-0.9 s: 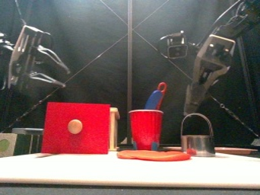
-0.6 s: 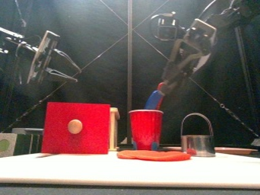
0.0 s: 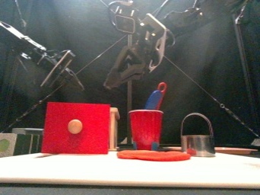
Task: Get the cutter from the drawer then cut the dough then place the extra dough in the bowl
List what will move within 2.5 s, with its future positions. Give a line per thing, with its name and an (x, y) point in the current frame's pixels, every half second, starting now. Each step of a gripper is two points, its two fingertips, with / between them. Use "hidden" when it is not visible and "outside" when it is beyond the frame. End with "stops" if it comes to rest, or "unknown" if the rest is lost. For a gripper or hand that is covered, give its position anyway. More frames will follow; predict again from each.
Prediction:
red drawer with wooden knob: (76, 128) (76, 128) (76, 128) (76, 128) (80, 128) (83, 129)
robot's left gripper: (80, 91)/(83, 88) (91, 111)/(94, 109) (93, 118)/(96, 116) (92, 119)/(95, 117) stops
robot's right gripper: (109, 75)/(110, 76) (88, 97)/(89, 98) (73, 99)/(74, 99) (71, 102)/(72, 103) (76, 108)/(77, 109) (80, 113)/(81, 113)

